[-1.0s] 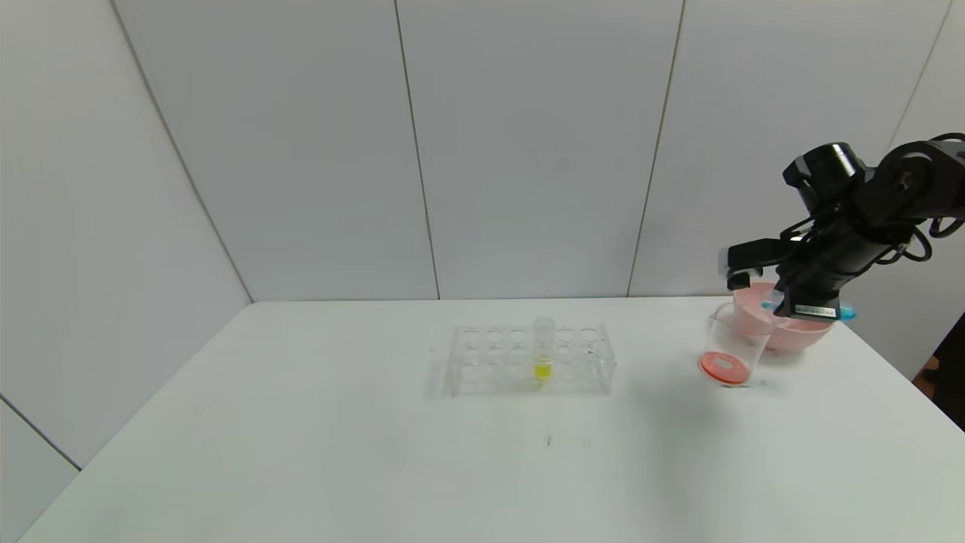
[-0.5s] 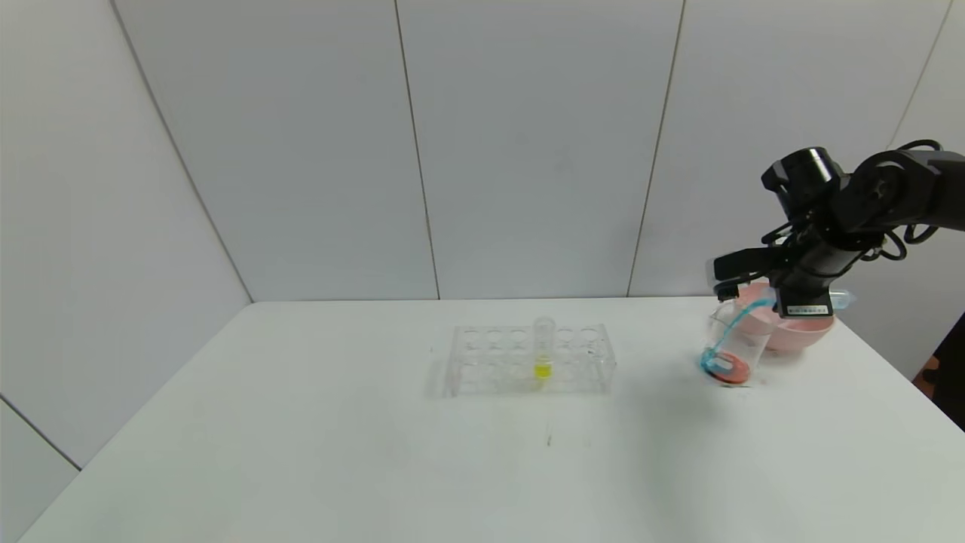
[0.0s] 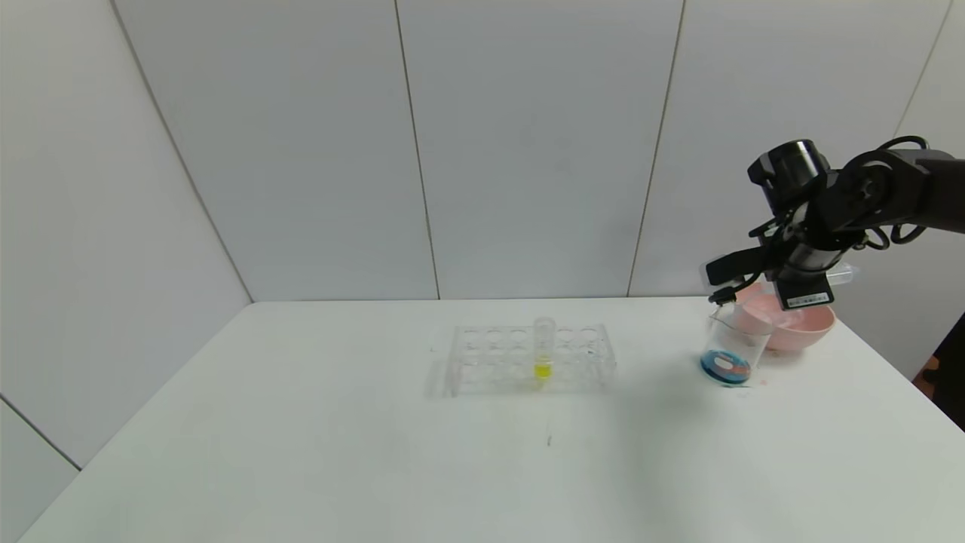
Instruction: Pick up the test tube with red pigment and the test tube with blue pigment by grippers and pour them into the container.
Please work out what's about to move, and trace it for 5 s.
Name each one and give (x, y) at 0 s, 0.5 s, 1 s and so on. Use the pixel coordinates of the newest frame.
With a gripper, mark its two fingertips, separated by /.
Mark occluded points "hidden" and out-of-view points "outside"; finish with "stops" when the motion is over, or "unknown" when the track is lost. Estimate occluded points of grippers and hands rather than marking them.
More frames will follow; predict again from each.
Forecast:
clear test tube with blue pigment: (808, 281) (801, 279) (794, 279) (783, 281) (788, 291) (762, 283) (768, 268) (791, 293) (835, 296) (830, 280) (810, 282)
robot's right gripper: (781, 291)/(776, 275) (775, 291)/(769, 276) (775, 291)/(768, 275) (755, 294)/(753, 279) (760, 287)/(765, 273) (742, 262)/(755, 254) (770, 239)/(786, 236) (798, 270)/(815, 269) (845, 272)/(861, 271) (840, 255)/(856, 255) (806, 260)/(820, 260)

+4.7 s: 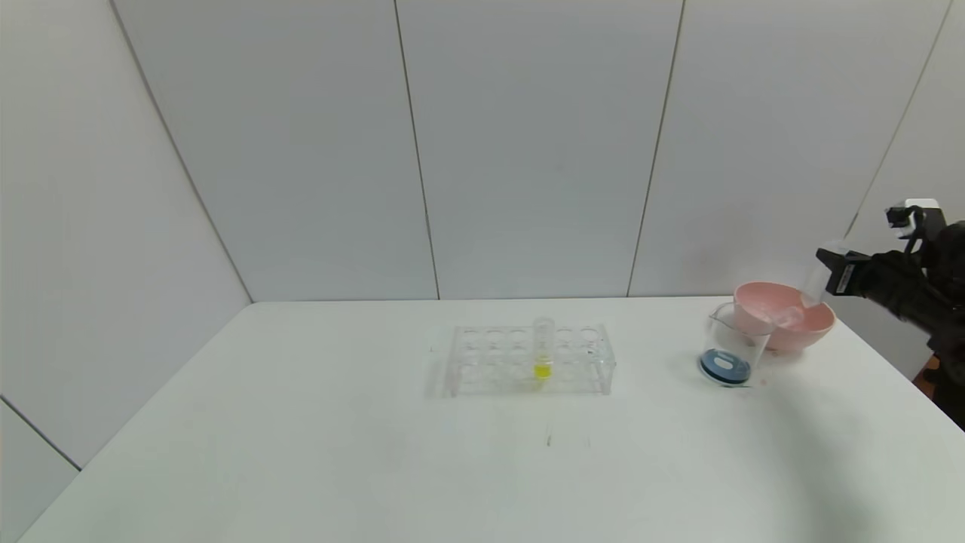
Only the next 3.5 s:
clear test tube with blue pigment: (820, 275) (801, 288) (796, 303) (798, 317) stops
robot's right gripper: (819, 254)/(834, 254) (801, 262)/(818, 262) (787, 258)/(828, 259) (730, 249)/(781, 250) (713, 231)/(775, 228) (869, 204)/(951, 202) outside outside

